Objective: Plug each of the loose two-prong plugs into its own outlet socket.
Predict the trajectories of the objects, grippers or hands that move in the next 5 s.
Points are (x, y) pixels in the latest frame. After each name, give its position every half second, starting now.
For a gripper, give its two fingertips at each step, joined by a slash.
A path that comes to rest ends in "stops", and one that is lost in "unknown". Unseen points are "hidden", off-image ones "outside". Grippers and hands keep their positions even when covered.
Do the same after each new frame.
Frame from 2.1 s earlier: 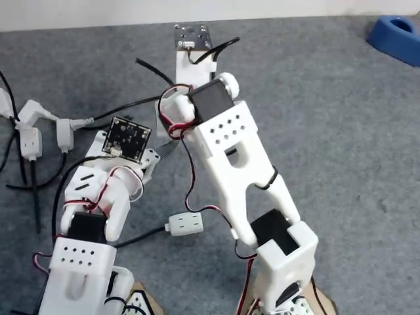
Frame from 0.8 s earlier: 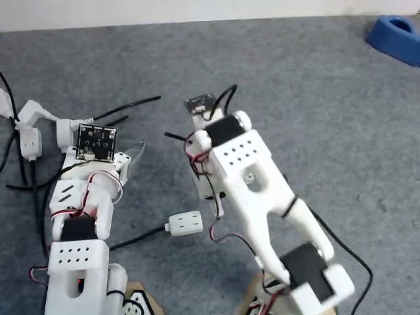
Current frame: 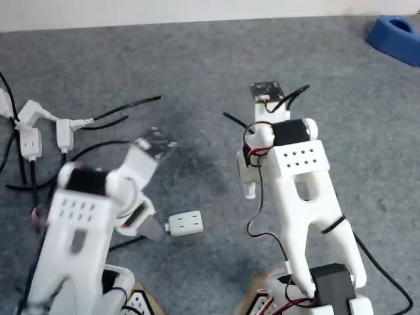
white outlet socket with black cord: (184, 224) (184, 224) (184, 224) (184, 222) (186, 209) (204, 194) (218, 194) (220, 196) stops
white two-prong plug with black cord: (249, 184) (252, 184) (252, 182) (252, 182) (252, 182) (262, 180) (273, 176) (269, 175) (262, 175) (249, 183) (238, 188)
left gripper: (161, 241)/(164, 235) (160, 243)/(167, 222) (177, 239)/(176, 211) (178, 239)/(178, 211) (178, 226)/(180, 200) (193, 211)/(197, 185) (202, 199)/(207, 176) (197, 174)/(201, 158) (181, 155)/(183, 144) (119, 153)/(119, 144) (70, 153)/(67, 145)
right gripper: (243, 186)/(257, 185) (245, 187)/(259, 186) (245, 185)/(259, 184) (245, 185)/(259, 184) (246, 185)/(259, 184) (255, 182)/(268, 182) (267, 177)/(280, 178) (262, 177)/(275, 177) (256, 178)/(269, 177) (243, 186)/(256, 185) (231, 191)/(245, 189)

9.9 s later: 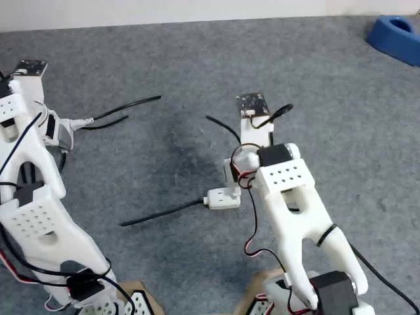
white two-prong plug with black cord: (236, 184) (235, 188) (238, 192) (240, 190) (241, 194) (241, 195) (238, 191) (241, 195) (236, 192) (234, 196) (224, 202)
left gripper: (70, 152)/(68, 145) (66, 144)/(64, 138) (59, 140)/(58, 135) (59, 140)/(58, 135) (60, 142)/(59, 136) (61, 143)/(60, 137) (61, 144)/(60, 138) (62, 144)/(61, 138) (62, 144)/(61, 138) (60, 142)/(60, 136) (92, 136)/(92, 130)
right gripper: (230, 188)/(243, 186) (228, 192)/(241, 190) (231, 197)/(244, 194) (233, 195)/(247, 194) (234, 199)/(247, 196) (234, 201)/(247, 197) (230, 196)/(244, 193) (234, 200)/(247, 197) (229, 198)/(243, 195) (227, 202)/(241, 199) (237, 198)/(253, 195)

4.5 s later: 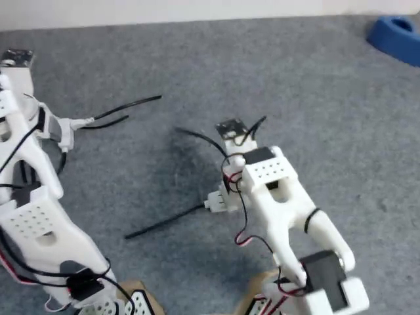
white two-prong plug with black cord: (234, 196) (224, 202) (215, 207) (213, 209) (213, 209) (213, 209) (213, 214) (213, 215) (213, 216) (213, 217) (216, 166)
left gripper: (60, 142)/(60, 136) (92, 136)/(92, 130) (124, 129)/(124, 123) (104, 142)/(103, 136) (72, 160)/(70, 154) (69, 161)/(67, 155) (57, 165)/(56, 159) (55, 166)/(54, 160) (53, 167)/(52, 161) (51, 168)/(50, 162) (63, 146)/(62, 140)
right gripper: (227, 202)/(241, 199) (237, 198)/(253, 195) (246, 194)/(265, 191) (231, 208)/(243, 196) (209, 227)/(213, 203) (211, 222)/(211, 203) (212, 220)/(213, 207) (212, 221)/(213, 208) (212, 222)/(213, 209) (213, 223)/(213, 210) (210, 171)/(221, 166)

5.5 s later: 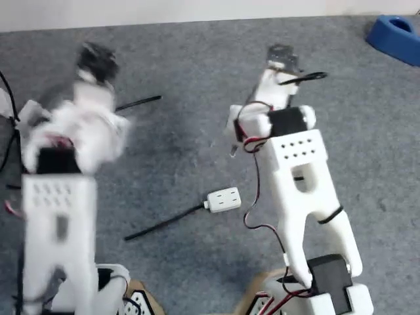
white two-prong plug with black cord: (237, 142) (198, 150) (188, 164) (188, 169) (191, 172) (190, 170) (197, 173) (207, 184) (245, 188) (246, 194) (244, 194)
left gripper: (136, 123)/(133, 119) (184, 173)/(181, 170) (192, 179)/(189, 176) (191, 182)/(188, 179) (192, 185)/(190, 182) (192, 180)/(189, 178) (181, 173)/(178, 171) (152, 161)/(150, 158) (139, 160)/(136, 158) (135, 162)/(133, 160) (135, 163)/(132, 161)
right gripper: (230, 141)/(243, 146) (192, 150)/(205, 154) (182, 164)/(195, 167) (182, 169)/(194, 171) (186, 170)/(197, 174) (185, 169)/(197, 173) (191, 173)/(203, 175) (201, 186)/(213, 185) (239, 189)/(252, 189) (239, 195)/(252, 195) (237, 196)/(250, 195)

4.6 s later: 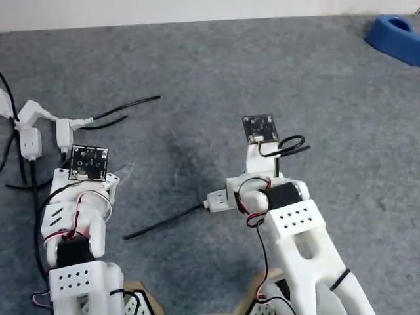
white two-prong plug with black cord: (244, 195) (244, 194) (243, 194) (242, 193) (240, 193) (239, 193) (238, 200) (239, 208) (239, 206) (239, 203) (240, 202)
left gripper: (135, 163)/(133, 161) (135, 163)/(132, 161) (135, 163)/(132, 161) (134, 162)/(131, 160) (133, 160)/(130, 158) (132, 158)/(129, 156) (129, 159)/(126, 157) (125, 160)/(123, 158) (131, 165)/(128, 163) (138, 171)/(136, 169) (199, 182)/(199, 172)
right gripper: (238, 196)/(251, 196) (237, 196)/(250, 195) (236, 196)/(250, 194) (235, 196)/(248, 194) (234, 196)/(247, 194) (232, 196)/(245, 194) (232, 204)/(245, 201) (232, 214)/(246, 210) (253, 200)/(270, 198) (278, 181)/(299, 182) (287, 212)/(306, 214)

